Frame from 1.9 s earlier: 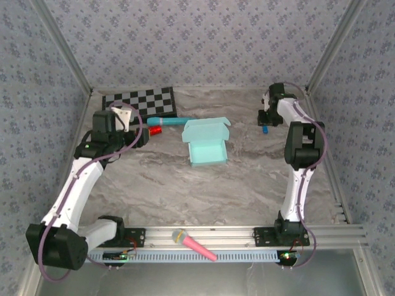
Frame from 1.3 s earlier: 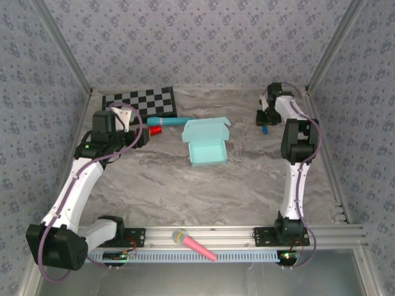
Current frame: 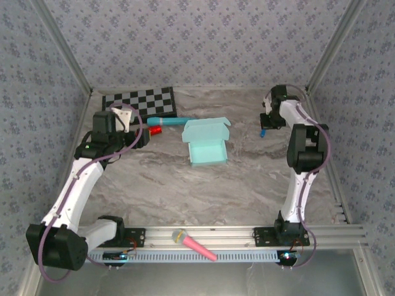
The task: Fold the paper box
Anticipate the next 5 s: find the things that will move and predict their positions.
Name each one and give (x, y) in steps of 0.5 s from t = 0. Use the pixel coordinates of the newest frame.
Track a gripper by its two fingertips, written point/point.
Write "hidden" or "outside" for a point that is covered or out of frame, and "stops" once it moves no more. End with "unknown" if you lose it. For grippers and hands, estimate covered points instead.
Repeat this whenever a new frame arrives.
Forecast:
small blue toy: (263, 132) hidden hidden hidden hidden (206, 157) stops
robot's left gripper: (129, 132)/(146, 133) (129, 132)/(146, 133) (129, 132)/(146, 133) (128, 132)/(145, 133) (129, 132)/(146, 133) (129, 132)/(146, 133) (133, 134)/(150, 135) (157, 136)/(174, 141) (170, 132)/(184, 136) (179, 131)/(190, 134) (180, 128)/(191, 132)
robot's right gripper: (267, 128)/(267, 128) (269, 132)/(269, 132) (247, 144)/(247, 144) (221, 147)/(221, 147) (211, 150)/(211, 150) (208, 151)/(208, 150) (211, 148)/(213, 147) (235, 141)/(241, 140) (233, 136)/(239, 134) (226, 131)/(231, 128) (225, 131)/(228, 129)

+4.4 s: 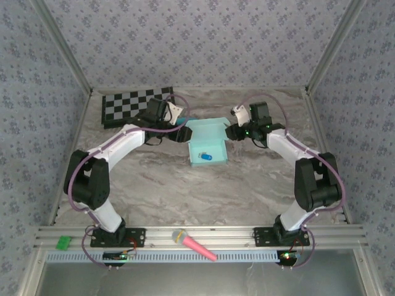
small blue toy: (206, 157) (206, 157) (206, 157) (205, 155) (204, 153) (204, 152) (205, 149) (203, 148) (202, 147) stops
robot's left gripper: (178, 131)/(190, 134) (180, 129)/(190, 133) (183, 129)/(191, 131) (183, 130)/(190, 132) (185, 131)/(188, 132) (186, 126)/(190, 127) (186, 124)/(192, 125) (183, 124)/(193, 126) (185, 125)/(189, 125) stops
robot's right gripper: (227, 131)/(233, 128) (225, 131)/(229, 129) (225, 131)/(226, 130) (225, 131)/(226, 130) (224, 130)/(225, 130) (224, 129)/(224, 129) stops

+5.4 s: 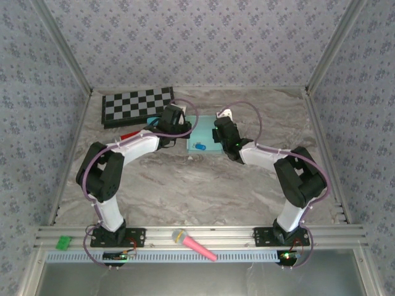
mint green paper box: (204, 134) (204, 134) (204, 135) (203, 137) (202, 140) (202, 143) stops
robot's left gripper: (186, 127)/(188, 127) (187, 126)/(189, 126) (187, 128)/(189, 128) (187, 129)/(189, 129) (186, 133)/(188, 133) (185, 138)/(187, 138) (182, 146)/(185, 146) (182, 147)/(185, 147) (176, 148)/(185, 148) (165, 150)/(179, 150) (146, 147)/(161, 145)
robot's right gripper: (222, 126)/(224, 126) (222, 126)/(223, 126) (222, 127)/(222, 127) (222, 130)/(222, 130) (220, 133)/(221, 133) (220, 138)/(221, 138) (219, 143)/(221, 143) (219, 147)/(225, 147) (219, 148)/(230, 147) (226, 152)/(237, 152) (242, 153)/(254, 154)

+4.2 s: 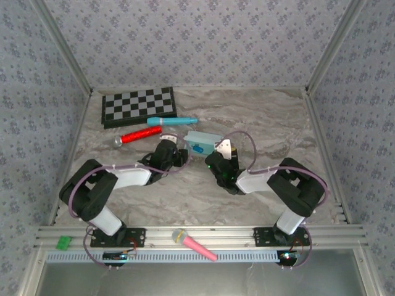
mint green paper box: (203, 144) (203, 144) (203, 144) (203, 144) (203, 145) (203, 146) (204, 147) (203, 148) (201, 152) stops
robot's left gripper: (172, 150)/(184, 151) (159, 149)/(174, 149) (146, 135)/(162, 132) (170, 125)/(183, 123) (182, 132)/(191, 131) (183, 136)/(191, 134) (185, 144)/(191, 143) (185, 151)/(190, 150) (186, 163)/(191, 161) (179, 155)/(192, 153) (176, 138)/(191, 140)
robot's right gripper: (221, 150)/(232, 150) (230, 154)/(242, 154) (245, 148)/(257, 150) (228, 131)/(239, 132) (220, 138)/(229, 140) (219, 143)/(228, 145) (219, 146)/(227, 147) (216, 141)/(222, 142) (208, 139)/(213, 139) (215, 131)/(223, 131) (227, 142)/(236, 143)

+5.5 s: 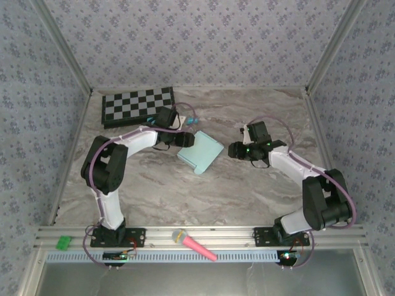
robot's left gripper: (181, 141)/(192, 142) (182, 150)/(191, 150) (187, 153)/(195, 152) (179, 146)/(189, 145) (183, 147)/(192, 146) (188, 148)/(194, 148) (186, 153)/(192, 152) (186, 152)/(191, 151) (186, 152)/(193, 150) stops
robot's right gripper: (230, 152)/(239, 153) (226, 155)/(234, 156) (222, 151)/(230, 152) (219, 150)/(227, 152) (216, 150)/(224, 152) (213, 150)/(220, 153) (210, 148)/(218, 151) (209, 150)/(216, 152) (208, 145)/(215, 147) (205, 146)/(211, 147) (200, 143)/(207, 143)

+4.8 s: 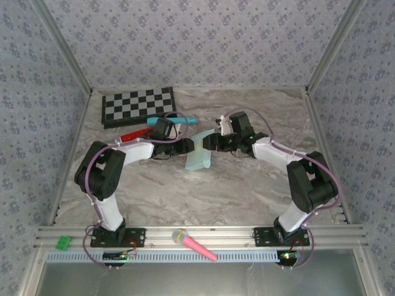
mint green paper box: (200, 150) (196, 150) (193, 149) stops
robot's left gripper: (186, 150)/(194, 148) (182, 150)/(189, 148) (178, 149)/(186, 146) (176, 145)/(183, 142) (179, 142)/(186, 139) (181, 142)/(188, 139) (181, 143)/(188, 140) (180, 143)/(187, 140) (172, 132)/(182, 129) (173, 126)/(193, 126) (183, 134)/(202, 139)
robot's right gripper: (202, 144)/(209, 145) (197, 140)/(204, 140) (192, 137)/(199, 137) (200, 137)/(208, 137) (199, 143)/(207, 144) (194, 141)/(201, 144) (194, 142)/(200, 144) (194, 142)/(201, 143) (195, 139)/(203, 141) (210, 132)/(219, 135) (239, 141)/(248, 145)

